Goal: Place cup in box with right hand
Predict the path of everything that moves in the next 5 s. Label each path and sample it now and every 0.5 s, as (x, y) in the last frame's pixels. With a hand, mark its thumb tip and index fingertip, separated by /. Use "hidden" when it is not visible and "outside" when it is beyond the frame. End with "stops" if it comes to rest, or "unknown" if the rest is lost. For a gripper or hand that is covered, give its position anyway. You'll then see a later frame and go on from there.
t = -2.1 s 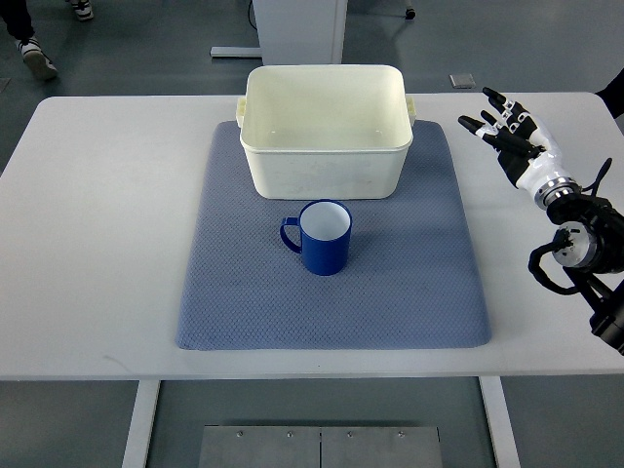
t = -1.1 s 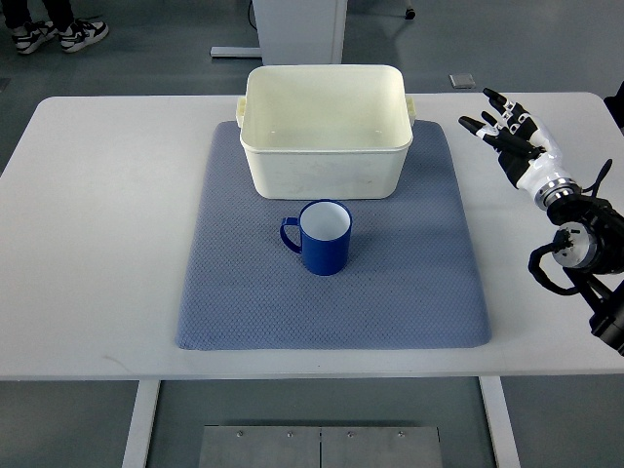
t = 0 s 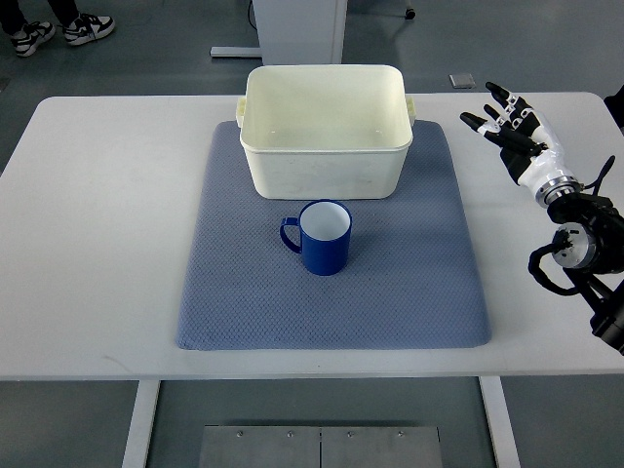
right robot hand: (461, 115)/(487, 84) (462, 89)/(487, 52) (431, 84)/(447, 29) (393, 128)/(396, 63) (368, 175)/(362, 105) (355, 210)/(346, 140) (345, 239)/(336, 172) (345, 250)/(342, 187) (334, 253)/(333, 193) (322, 256)/(325, 200) (312, 257)/(325, 205)

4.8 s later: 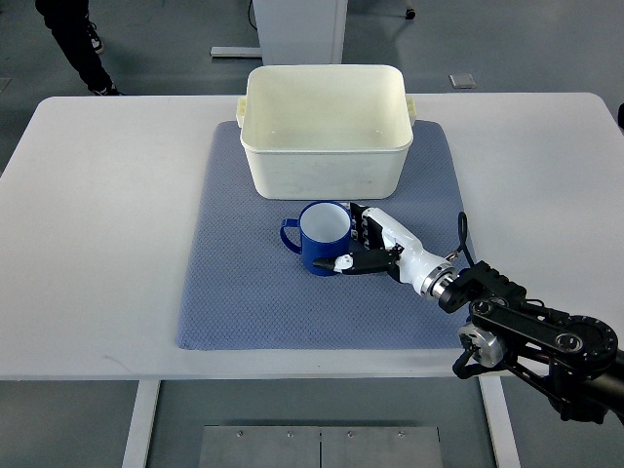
blue mug: (323, 238) (323, 234) (361, 201) (423, 179) (434, 137) (415, 83) (395, 47) (369, 75) (356, 101) (340, 110) (301, 155)
right robot hand: (313, 262)/(325, 207) (309, 247)/(327, 203) (347, 216)/(369, 170) (408, 197)/(434, 143) (418, 154)/(447, 100) (397, 96)/(429, 46) (376, 57)/(408, 10) (350, 84)/(380, 43) (337, 111)/(363, 69) (329, 113)/(353, 66) (331, 108)/(345, 55)

